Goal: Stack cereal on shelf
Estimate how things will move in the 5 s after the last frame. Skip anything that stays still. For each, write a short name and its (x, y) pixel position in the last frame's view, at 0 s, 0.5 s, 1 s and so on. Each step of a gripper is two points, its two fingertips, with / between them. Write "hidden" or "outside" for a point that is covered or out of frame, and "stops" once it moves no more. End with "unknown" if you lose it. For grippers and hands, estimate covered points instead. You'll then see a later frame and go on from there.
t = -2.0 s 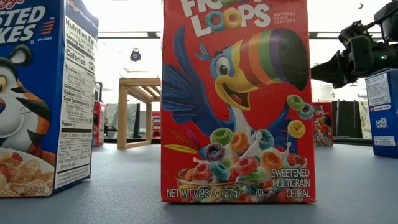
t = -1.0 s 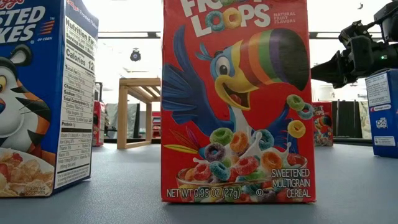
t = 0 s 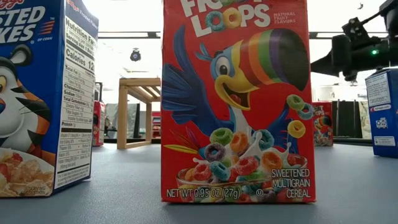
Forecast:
robot's right gripper: (306, 71)/(306, 71) (315, 49)/(315, 49) (311, 58)/(311, 58) (315, 72)/(317, 73) (308, 78)/(324, 79) (311, 89)/(333, 90) (312, 98)/(336, 99) (310, 102)/(335, 102) (312, 105)/(334, 104) (315, 104)/(330, 104) (310, 96)/(322, 95)

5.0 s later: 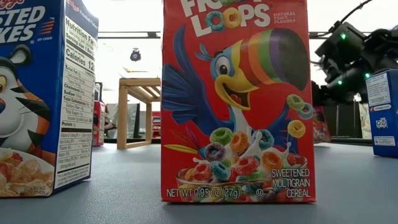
robot's right gripper: (310, 96)/(322, 95) (311, 93)/(322, 92) (315, 98)/(332, 96) (318, 98)/(337, 96) (315, 87)/(336, 86) (308, 87)/(328, 90) (307, 90)/(327, 92) (306, 92)/(327, 93) (304, 98)/(326, 98) stops

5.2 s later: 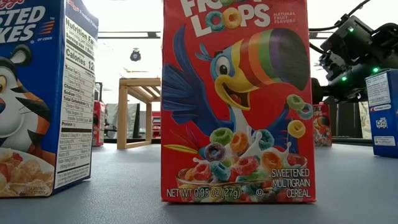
small red Froot Loops box: (318, 124) (313, 124) stops
robot's right gripper: (303, 99)/(325, 97) (302, 103)/(323, 101) (301, 99)/(321, 96) (299, 92)/(317, 94) (303, 85)/(321, 88) (309, 100)/(325, 99) (307, 94)/(324, 92) (297, 84)/(308, 83) (302, 83)/(319, 85) (299, 71)/(316, 80) (294, 35)/(309, 48)

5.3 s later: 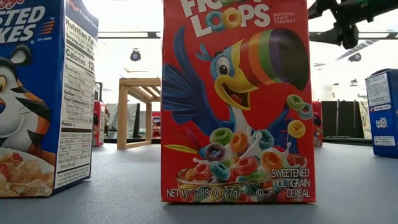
robot's right gripper: (291, 33)/(305, 46) (286, 68)/(307, 74) (279, 68)/(302, 67) (283, 69)/(309, 70) (287, 76)/(315, 80) (290, 89)/(319, 88) (297, 91)/(327, 88) (297, 87)/(327, 86) (298, 90)/(327, 94) (294, 93)/(322, 97) (293, 101)/(321, 103)

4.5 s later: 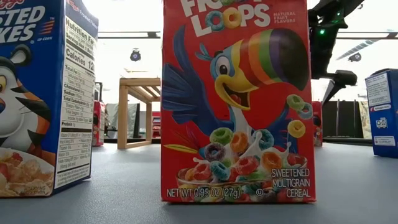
small red Froot Loops box: (310, 124) (310, 124) (310, 124) (313, 122) (314, 109) (306, 88) hidden hidden hidden hidden hidden
robot's right gripper: (294, 93)/(322, 97) (293, 101)/(321, 103) (295, 102)/(321, 104) (298, 102)/(321, 103) (303, 86)/(324, 89) (300, 68)/(318, 74) (286, 52)/(303, 56) (263, 49)/(278, 52) (244, 52)/(260, 55) (241, 56)/(257, 57) (241, 57)/(257, 58)

